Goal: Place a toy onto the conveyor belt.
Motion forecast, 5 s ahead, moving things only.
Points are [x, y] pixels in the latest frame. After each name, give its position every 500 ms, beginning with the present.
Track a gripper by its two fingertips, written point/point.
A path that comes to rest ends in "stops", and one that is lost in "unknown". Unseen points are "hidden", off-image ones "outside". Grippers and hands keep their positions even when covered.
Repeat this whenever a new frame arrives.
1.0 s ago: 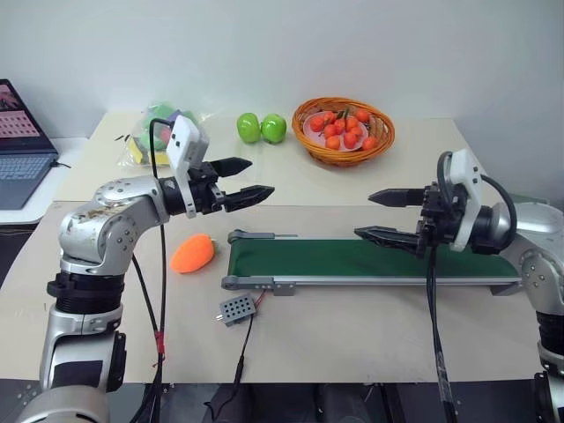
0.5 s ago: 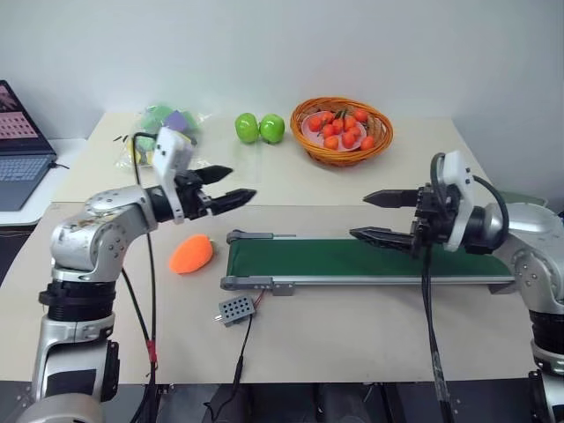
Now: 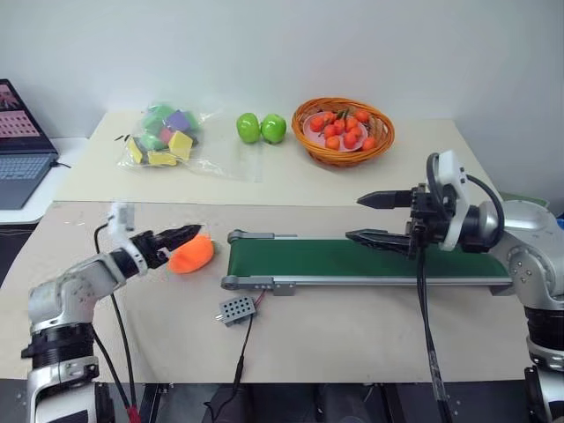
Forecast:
orange plush carrot toy: [192, 253] [192, 253] [195, 252] [192, 251] [193, 252] [191, 252] [180, 183] [212, 201] [250, 225] [277, 242] [301, 244]
left gripper: [201, 226]/[190, 238] [149, 245]/[152, 266] [170, 249]/[172, 272] [185, 243]/[185, 270] [179, 242]/[180, 267] [179, 249]/[176, 262] [165, 180]/[165, 189] [203, 199]/[200, 210] [247, 225]/[241, 237] [273, 243]/[267, 259] [264, 237]/[264, 265]
right gripper: [357, 201]/[345, 234] [356, 206]/[345, 238] [356, 205]/[345, 237] [358, 204]/[346, 238] [358, 206]/[346, 240] [359, 205]/[347, 239] [360, 205]/[348, 238] [360, 206]/[348, 238] [362, 206]/[349, 238] [364, 206]/[351, 238] [369, 204]/[355, 237]

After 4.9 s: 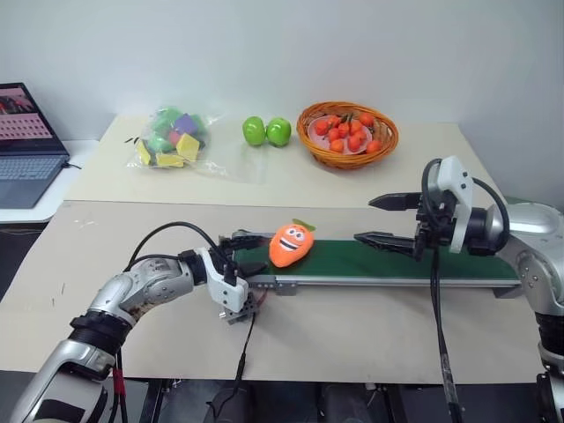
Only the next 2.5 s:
orange plush carrot toy: [291, 244] [341, 243] [392, 244] [443, 244] [492, 244] [539, 245]
left gripper: [271, 239]/[268, 265] [236, 232]/[249, 266] [241, 227]/[249, 262] [246, 220]/[250, 256] [253, 181]/[264, 218] [257, 174]/[271, 208]
right gripper: [368, 204]/[354, 236] [372, 204]/[358, 238] [385, 203]/[371, 237] [396, 203]/[381, 237] [389, 194]/[374, 230] [387, 196]/[372, 231]

